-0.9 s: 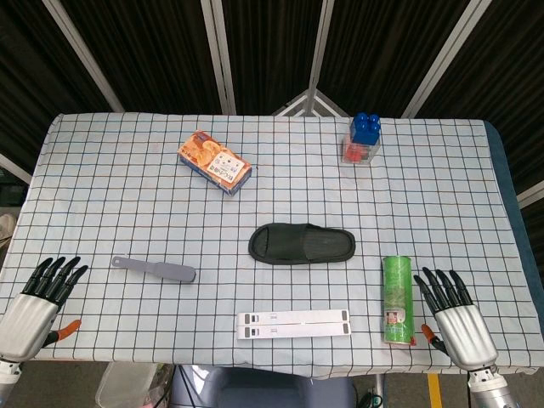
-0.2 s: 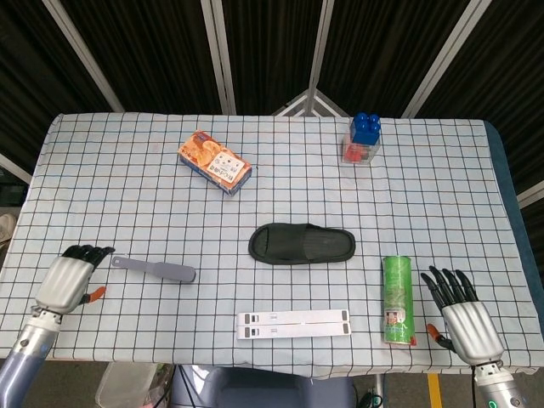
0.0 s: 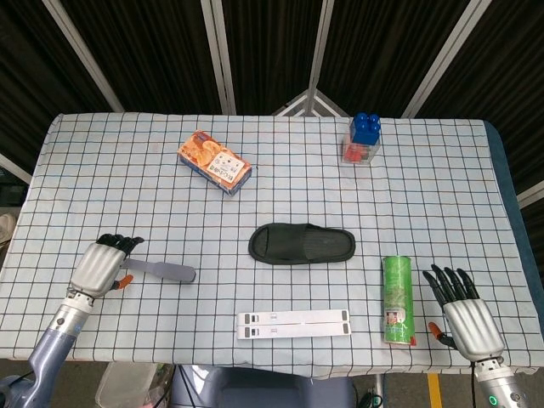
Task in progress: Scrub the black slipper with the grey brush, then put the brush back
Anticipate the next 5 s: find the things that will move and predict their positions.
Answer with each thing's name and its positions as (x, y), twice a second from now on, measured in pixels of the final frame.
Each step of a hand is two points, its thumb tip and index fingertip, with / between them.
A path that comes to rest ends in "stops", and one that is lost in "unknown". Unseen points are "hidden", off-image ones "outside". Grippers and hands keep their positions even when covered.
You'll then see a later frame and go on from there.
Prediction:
grey brush: (156, 269) (156, 269) (156, 269) (158, 272) (159, 274) (158, 273) (167, 259) (186, 237) (204, 228) (226, 228) (255, 232)
left robot hand: (132, 276)/(144, 240) (157, 280)/(170, 250) (170, 280)/(183, 253) (176, 281)/(187, 258) (179, 283)/(189, 260) (180, 280)/(188, 259) (189, 265)/(196, 244) (208, 245)/(214, 223) (225, 236)/(232, 214) (247, 236)/(254, 214) (275, 241)/(282, 217)
right robot hand: (430, 323)/(423, 271) (431, 322)/(425, 271) (433, 321)/(427, 270) (433, 322)/(427, 271) (433, 322)/(427, 271) (434, 322)/(428, 271) (406, 310)/(394, 263) (350, 296)/(330, 261) (316, 288)/(294, 258) (303, 285)/(280, 257) (302, 287)/(279, 259)

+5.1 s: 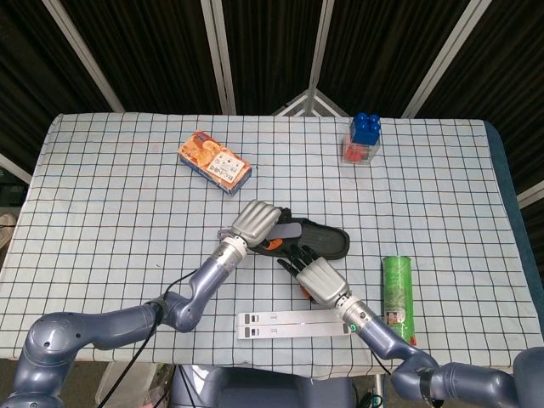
grey brush: (261, 232) (263, 230) (243, 235) (260, 229) (257, 229) (240, 234) (214, 245) (178, 267) (157, 285) (154, 292) (154, 292)
left robot hand: (281, 241)/(288, 218) (283, 239)/(290, 217) (264, 243)/(272, 220) (279, 238)/(287, 216) (277, 237)/(285, 215) (262, 241)/(268, 218) (236, 252)/(243, 230) (198, 275)/(207, 254) (177, 295)/(195, 263) (170, 302)/(198, 251) (163, 303)/(188, 247)
right robot hand: (302, 287)/(278, 260) (301, 291)/(276, 265) (300, 293)/(275, 267) (299, 291)/(275, 265) (299, 292)/(274, 266) (300, 294)/(275, 267) (318, 293)/(296, 265) (369, 295)/(354, 261) (410, 302)/(400, 260) (416, 304)/(406, 263) (422, 306)/(413, 264)

